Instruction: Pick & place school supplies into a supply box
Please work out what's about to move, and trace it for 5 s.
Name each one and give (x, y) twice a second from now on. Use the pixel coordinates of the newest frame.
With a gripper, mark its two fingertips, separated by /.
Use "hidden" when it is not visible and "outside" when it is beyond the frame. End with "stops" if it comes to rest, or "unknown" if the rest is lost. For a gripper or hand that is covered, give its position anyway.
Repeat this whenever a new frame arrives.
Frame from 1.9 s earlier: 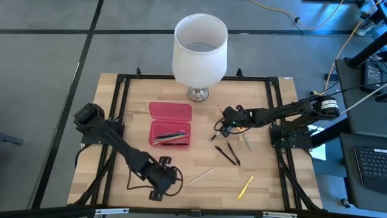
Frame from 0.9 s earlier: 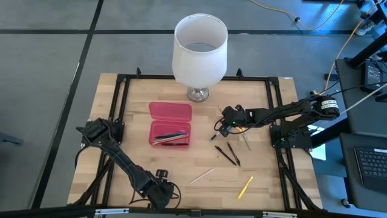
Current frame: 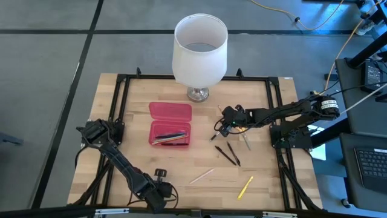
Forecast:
robot's left gripper: (165, 189)/(165, 189) (167, 187)/(167, 187) (179, 167)/(179, 168) (188, 138)/(188, 139) (183, 129)/(183, 130) (181, 132)/(181, 132) (183, 131)/(184, 133) stops
robot's right gripper: (220, 121)/(223, 117) (220, 121)/(223, 117) (220, 121)/(223, 117) (220, 121)/(223, 117) (220, 121)/(223, 117) (220, 121)/(223, 118) (221, 121)/(224, 118) (235, 125)/(238, 121) stops

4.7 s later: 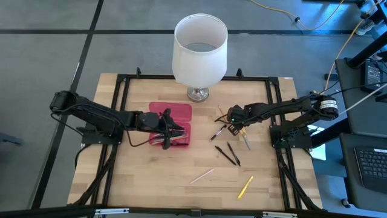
yellow-handled scissors: (244, 136) (244, 135) (245, 135) (244, 134) (232, 133) (214, 141) (203, 157) (201, 162) (199, 163) (196, 163) (195, 162)
robot's left gripper: (185, 130)/(185, 132) (184, 130)/(185, 132) (184, 130)/(185, 132) (184, 130)/(185, 132) (184, 130)/(185, 132) (185, 130)/(185, 132) (192, 141)/(192, 142) (196, 156)/(194, 158) (198, 161)/(195, 165) stops
robot's right gripper: (236, 123)/(239, 120) (236, 125)/(240, 122) (237, 125)/(239, 123) (237, 125)/(239, 123) (225, 124)/(226, 122) (197, 133)/(197, 129) (195, 153)/(193, 149) (202, 162)/(199, 159) (198, 164)/(195, 160) (196, 164)/(193, 160) (194, 163)/(191, 159)

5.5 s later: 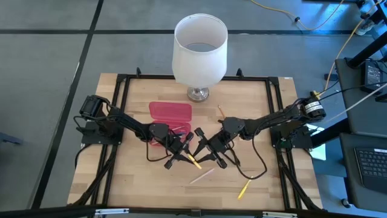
yellow-handled scissors: (195, 162) (193, 159) (191, 150) (187, 141) (178, 135) (172, 133) (173, 137) stops
robot's left gripper: (197, 162)/(196, 163) (197, 162)/(196, 163) (197, 162)/(196, 163) (184, 140)/(184, 141) (171, 132)/(171, 133) (167, 140)/(167, 140) (166, 138)/(167, 140) (166, 138)/(167, 140) (170, 137)/(171, 139) (185, 136)/(184, 138) (186, 136)/(186, 137)
robot's right gripper: (194, 163)/(191, 159) (194, 161)/(189, 153) (203, 158)/(199, 151) (216, 143)/(216, 136) (216, 137)/(217, 130) (217, 138)/(218, 132) (216, 138)/(218, 132) (216, 138)/(218, 132) (221, 132)/(225, 127) (225, 128)/(229, 123) (224, 118)/(228, 114)

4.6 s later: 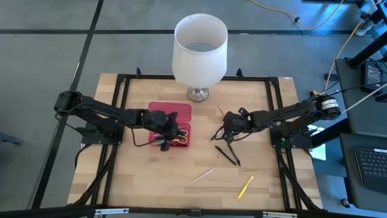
robot's right gripper: (225, 127)/(229, 122) (224, 117)/(229, 113) (224, 118)/(228, 114) (221, 118)/(225, 113) (222, 116)/(226, 113) (224, 120)/(228, 117) (226, 124)/(228, 122) (228, 123)/(230, 121) (228, 124)/(229, 122) (228, 123)/(228, 123) (226, 124)/(226, 124)

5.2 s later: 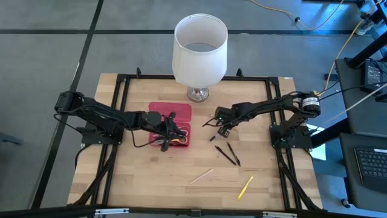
orange pencil: (224, 122) (222, 124) (220, 132) (215, 146) (212, 159) (211, 159) (209, 159) stops
grey marker with black cap: (218, 133) (218, 134) (215, 137) (213, 147) (211, 161) stops
black pen: (226, 156) (226, 156) (226, 156) (226, 156) (224, 163) stops
black click pen: (233, 154) (233, 154) (233, 154) (236, 157) (238, 160) stops
robot's left gripper: (186, 136)/(186, 137) (190, 138)/(190, 140) (199, 148)/(199, 150) (194, 154)/(194, 156) (196, 160)/(196, 162) (198, 159)/(198, 162) (195, 162)/(195, 164) (190, 162)/(190, 163) (194, 163)/(195, 166) (194, 161)/(196, 167) (194, 159)/(196, 165)
robot's right gripper: (225, 125)/(226, 124) (226, 130)/(227, 129) (224, 137)/(224, 136) (220, 148)/(220, 147) (218, 159)/(218, 158) (217, 158)/(216, 157) (216, 158)/(216, 157) (215, 158)/(214, 157) stops

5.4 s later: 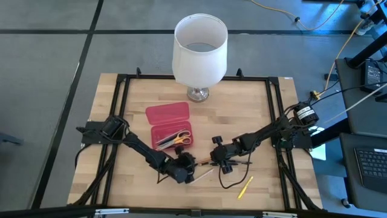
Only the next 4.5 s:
orange pencil: (207, 160) (207, 160) (207, 160) (206, 159) (206, 159) (200, 153) (181, 136) (175, 134) (173, 134) (170, 134)
robot's left gripper: (196, 159)/(197, 164) (195, 161)/(196, 163) (195, 162)/(195, 162) (195, 162)/(195, 162) (196, 162)/(196, 162) (195, 158)/(195, 158) (175, 143)/(175, 144) (164, 143)/(164, 143) (160, 143)/(161, 144) (161, 141)/(162, 143)
robot's right gripper: (212, 160)/(212, 159) (212, 160)/(212, 159) (212, 160)/(211, 156) (215, 156)/(214, 151) (219, 153)/(218, 147) (222, 150)/(222, 144) (226, 146)/(226, 140) (224, 146)/(224, 140) stops

